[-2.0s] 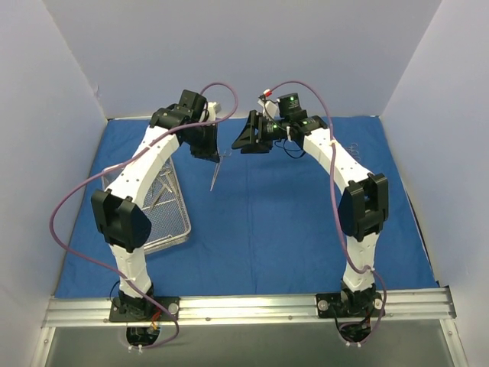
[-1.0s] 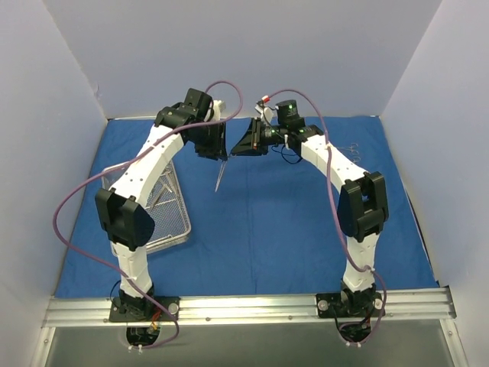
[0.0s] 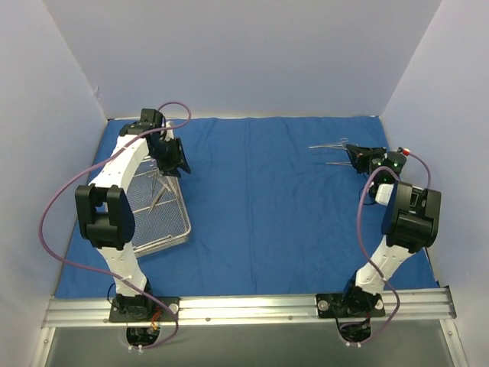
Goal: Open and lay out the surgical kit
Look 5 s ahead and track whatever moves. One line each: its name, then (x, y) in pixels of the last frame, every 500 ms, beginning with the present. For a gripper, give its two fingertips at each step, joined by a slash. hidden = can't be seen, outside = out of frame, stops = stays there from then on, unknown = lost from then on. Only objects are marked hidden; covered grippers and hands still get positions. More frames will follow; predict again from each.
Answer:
steel ring-handled forceps: (331, 145) (341, 152) (343, 157) (344, 161) (344, 161) (345, 161) (345, 162) (345, 162) stops
robot's right gripper: (347, 147)/(347, 148) (359, 155)/(358, 155) (361, 161)/(361, 161) (359, 165)/(359, 165) (359, 163)/(359, 163) (361, 164)/(361, 165) (360, 168)/(360, 168) (361, 167)/(361, 170) (361, 165)/(361, 170) (361, 166)/(361, 172) (365, 170)/(366, 177)

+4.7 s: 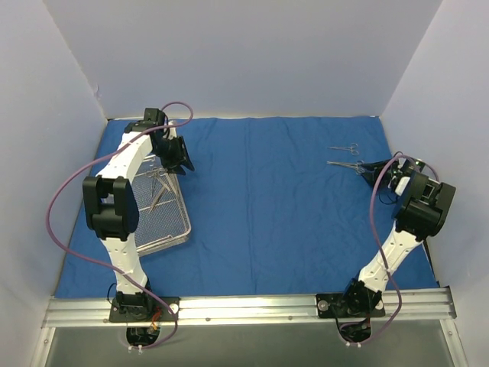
steel surgical scissors: (163, 182) (163, 182) (163, 182) (163, 182) (163, 182) (163, 182) (163, 182) (163, 182) (159, 184) (163, 172) (189, 163)
robot's left gripper: (185, 173)/(194, 169) (183, 173)/(192, 169) (144, 176)/(153, 171) (142, 182)/(149, 179) (157, 180)/(162, 178) (162, 180)/(167, 177) (162, 188)/(169, 183) (159, 188)/(165, 184) (160, 186)/(162, 185) (153, 177)/(155, 176) (197, 173)/(199, 173)
robot's right gripper: (363, 167)/(363, 172) (366, 171)/(367, 177) (311, 140)/(316, 145) (289, 152)/(295, 156) (289, 154)/(294, 157) (294, 161)/(300, 165) (299, 160)/(305, 165) (299, 160)/(304, 165) (299, 160)/(305, 165) (291, 151)/(296, 155) (246, 149)/(253, 153)

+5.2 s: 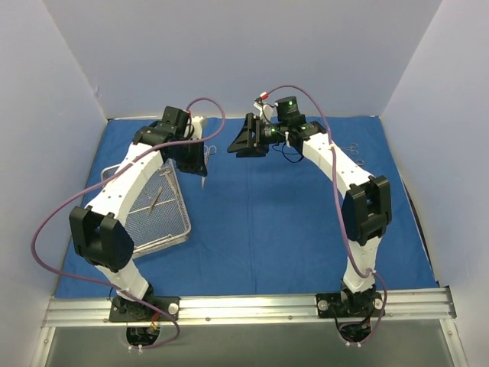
steel surgical scissors: (207, 164) (219, 170) (224, 172) (247, 171) (320, 164) (342, 177) (344, 182) (346, 184) (348, 186) stops
robot's left gripper: (205, 174)/(207, 174) (216, 178)/(218, 178) (222, 179)/(223, 179) (199, 169)/(211, 169) (179, 170)/(191, 169) (175, 170)/(187, 167) (174, 170)/(186, 167) (173, 170)/(184, 167) (172, 170)/(183, 167) (161, 173)/(173, 168) (149, 183)/(158, 179)
robot's right gripper: (230, 151)/(237, 154) (230, 155)/(235, 158) (229, 157)/(230, 158) (266, 159)/(266, 159) (340, 157)/(340, 157) (358, 179)/(358, 179) (358, 181)/(358, 181) (359, 186)/(359, 187) (362, 190)/(362, 191) (363, 182)/(365, 192) (360, 169)/(369, 180)

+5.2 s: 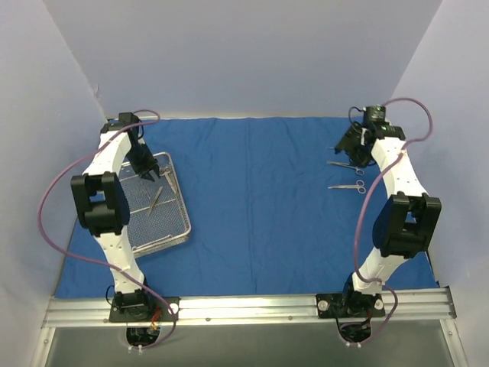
steel surgical scissors: (170, 181) (170, 181) (170, 181) (170, 181) (170, 181) (170, 181) (168, 182) (163, 182) stops
robot's left gripper: (155, 181)/(160, 177) (162, 175)/(171, 171) (159, 180)/(168, 176) (158, 182)/(163, 179) (158, 177)/(163, 174) (156, 177)/(162, 173) (159, 176)/(159, 176) (148, 170)/(148, 170) (148, 157)/(151, 156) (157, 180)/(167, 175) (155, 182)/(165, 176)
robot's right gripper: (338, 153)/(349, 162) (325, 158)/(337, 165) (327, 156)/(339, 164) (326, 159)/(338, 166) (329, 159)/(341, 166) (330, 158)/(342, 166) (330, 157)/(341, 165) (318, 149)/(330, 156) (254, 153)/(264, 156) (269, 157)/(279, 161) (285, 155)/(294, 161)

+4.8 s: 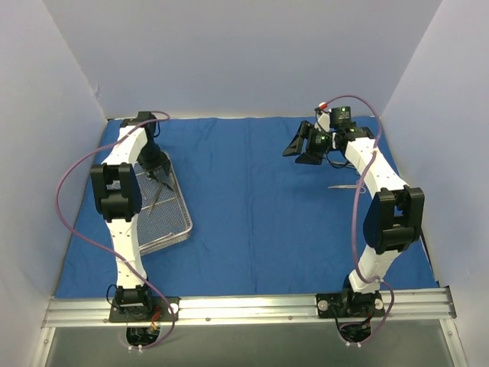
steel surgical scissors: (160, 183) (161, 183) (159, 182) (160, 176) (191, 160) (225, 171) (232, 174) (254, 175) (323, 171) (344, 193) (350, 200)
robot's left gripper: (158, 181)/(168, 175) (153, 185)/(162, 179) (157, 183)/(158, 182) (152, 178)/(154, 177) (202, 157)/(204, 157) (227, 169)/(229, 170) (231, 170)/(233, 170) (224, 165)/(232, 166) (175, 166)/(184, 162) (175, 165)/(182, 161) (172, 166)/(178, 162)
robot's right gripper: (284, 155)/(294, 160) (284, 156)/(294, 161) (284, 156)/(294, 161) (281, 151)/(290, 156) (247, 146)/(255, 150) (237, 150)/(244, 153) (236, 157)/(239, 159) (250, 163)/(250, 163) (341, 170)/(341, 171) (359, 192)/(359, 193) (363, 199)/(363, 199)

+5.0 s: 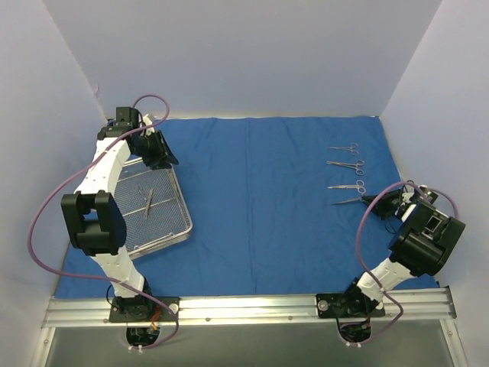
thin steel scalpel handle: (142, 192) (142, 192) (142, 192) (142, 192) (142, 192) (142, 192) (147, 189) (186, 172) (224, 157) (236, 152) (241, 152)
robot's left gripper: (172, 166)/(178, 162) (171, 167)/(178, 163) (162, 171)/(170, 167) (136, 193)/(143, 189) (135, 195)/(142, 192) (143, 196)/(145, 195) (138, 184)/(138, 184) (210, 163)/(211, 163) (225, 165)/(225, 165) (237, 159)/(237, 159) (242, 159)/(242, 159)
robot's right gripper: (363, 199)/(363, 199) (363, 203)/(364, 204) (369, 199)/(373, 211) (348, 156)/(360, 165) (288, 159)/(300, 162) (293, 156)/(305, 160) (292, 146)/(303, 150) (261, 146)/(269, 151) (260, 149)/(266, 154) (238, 148)/(242, 152) (239, 150)/(239, 150)

